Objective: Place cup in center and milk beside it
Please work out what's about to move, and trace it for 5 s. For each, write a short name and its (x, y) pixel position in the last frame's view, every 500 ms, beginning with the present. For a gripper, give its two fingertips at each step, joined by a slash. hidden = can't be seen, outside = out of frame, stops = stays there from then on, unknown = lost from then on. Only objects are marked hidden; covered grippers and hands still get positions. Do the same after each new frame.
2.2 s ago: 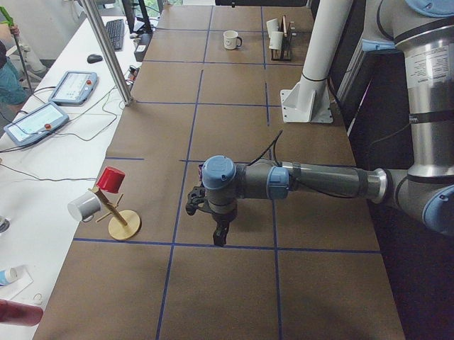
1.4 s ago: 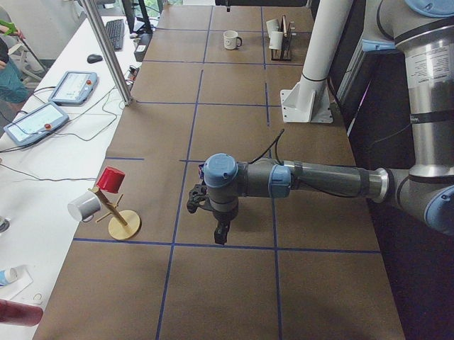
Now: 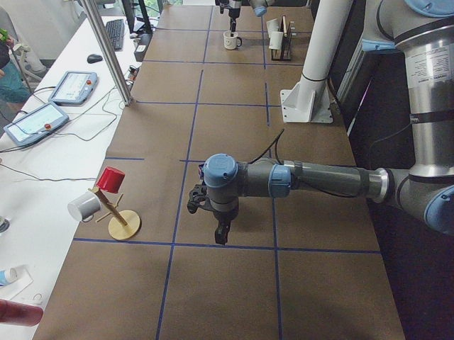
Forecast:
white mug with black handle: (231, 40) (231, 41) (225, 43) (211, 50) (212, 66) (212, 83) (212, 93) stops
robot's left gripper: (224, 241)/(232, 217) (225, 243)/(232, 218) (224, 241)/(232, 217) (224, 241)/(232, 217) (224, 241)/(231, 217) (223, 242)/(231, 218) (223, 242)/(231, 218) (223, 242)/(231, 218) (218, 238)/(226, 215) (187, 220)/(200, 199) (177, 213)/(190, 192)
robot's right gripper: (233, 39)/(232, 34) (232, 42)/(231, 41) (227, 43)/(227, 43) (210, 52)/(210, 52) (206, 76)/(206, 76) (214, 91)/(214, 90) (213, 91)/(213, 91) (212, 92)/(212, 90) (202, 78)/(204, 71) (198, 48)/(199, 42) (213, 23)/(210, 17)

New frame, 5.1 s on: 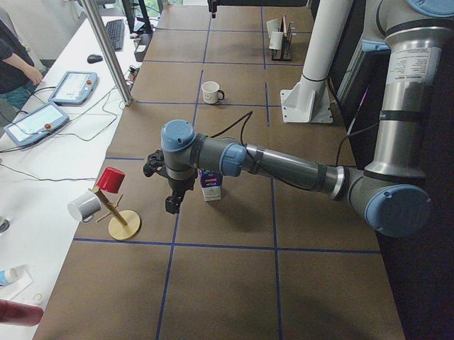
blue and white milk carton: (211, 181) (211, 181) (211, 181) (211, 181) (211, 181) (211, 181) (202, 161) (200, 128) (204, 95) stops
robot's left gripper: (177, 212)/(190, 191) (178, 193)/(187, 172) (193, 178)/(195, 158) (202, 179)/(202, 160) (209, 183)/(209, 164) (210, 182)/(211, 168) (203, 164)/(204, 157) (196, 117)/(197, 111) (203, 89)/(203, 84) (206, 89)/(207, 84) (207, 92)/(207, 86)
robot's right gripper: (215, 21)/(212, 15) (235, 10)/(232, 4) stops

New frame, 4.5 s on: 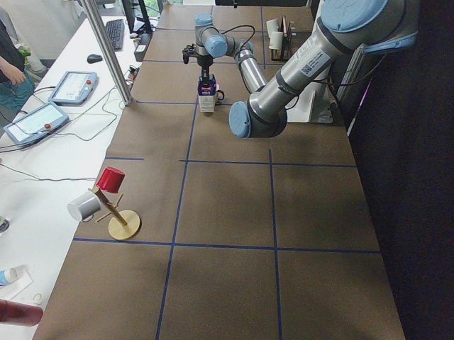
robot's left gripper: (206, 89)/(207, 84) (207, 92)/(207, 86) (204, 88)/(206, 78) (197, 98)/(202, 86) (186, 148)/(197, 132) (204, 208)/(211, 187) (227, 238)/(232, 214) (231, 243)/(236, 218) stops

